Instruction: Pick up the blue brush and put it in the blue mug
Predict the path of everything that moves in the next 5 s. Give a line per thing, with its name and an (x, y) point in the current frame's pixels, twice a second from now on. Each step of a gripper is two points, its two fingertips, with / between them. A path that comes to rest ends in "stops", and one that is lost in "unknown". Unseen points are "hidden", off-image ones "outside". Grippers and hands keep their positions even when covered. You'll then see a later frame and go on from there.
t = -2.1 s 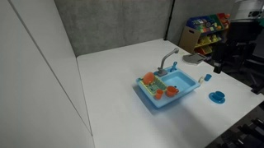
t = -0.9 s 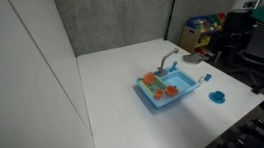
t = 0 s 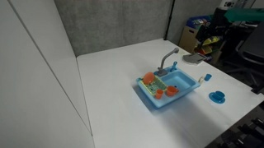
gripper: (217, 49)/(200, 49) (213, 53)/(197, 53) (206, 58)/(191, 59) (203, 59)/(189, 60) (203, 59)/(188, 61) (201, 61)/(188, 64) (193, 58)/(184, 62) (187, 57)/(180, 62) (184, 58)/(179, 63) stops

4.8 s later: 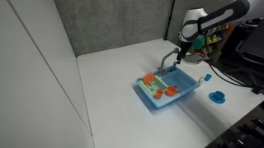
blue brush: (174, 67) (174, 67) (174, 67) (174, 67) (174, 67) (174, 67) (174, 67) (174, 67) (174, 67) (175, 66) (179, 62)
gripper: (184, 58)/(179, 64) (183, 58)/(179, 63) (183, 57)/(182, 63) (180, 59)/(181, 65) (178, 58)/(179, 64) (176, 58)/(177, 64) (175, 59)/(175, 65) (174, 63)/(174, 65) (174, 64)/(174, 64) (176, 62)/(176, 62) (179, 58)/(179, 58)

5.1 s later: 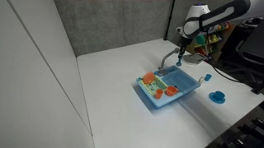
blue brush: (179, 61) (185, 63) (190, 65) (194, 66) (195, 67) (200, 68) (207, 68) (216, 68) (219, 70) (220, 71) (222, 71)
gripper: (180, 57)/(180, 58) (187, 57)/(187, 58) (193, 60)/(193, 61) (194, 61)/(194, 62) (195, 62)/(195, 63) (198, 64)/(198, 64) (207, 63)/(207, 63) (217, 62)/(217, 63) (220, 65)/(220, 65) stops

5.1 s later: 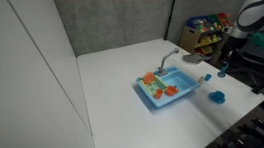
blue brush: (223, 72) (231, 75) (230, 77) (230, 79) (230, 82) (229, 86) (226, 88) (224, 89) (224, 91) stops
gripper: (224, 66)/(224, 67) (233, 70)/(233, 71) (232, 72)/(232, 73) (232, 74)/(232, 74) (233, 77)/(232, 78) (232, 81)/(231, 82) (228, 83)/(228, 84) (227, 85)/(226, 85) (227, 86)/(226, 86) (225, 86)/(225, 86) (225, 87)/(224, 87)

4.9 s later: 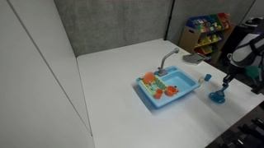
gripper: (225, 86)/(224, 86) (224, 88)/(224, 88) (226, 87)/(222, 89) (229, 84)/(223, 88) (233, 79)/(225, 83) (233, 75)/(225, 79) (235, 70)/(226, 74) (244, 63)/(234, 66) (255, 54)/(243, 57) (262, 44)/(249, 47) outside/(257, 41)

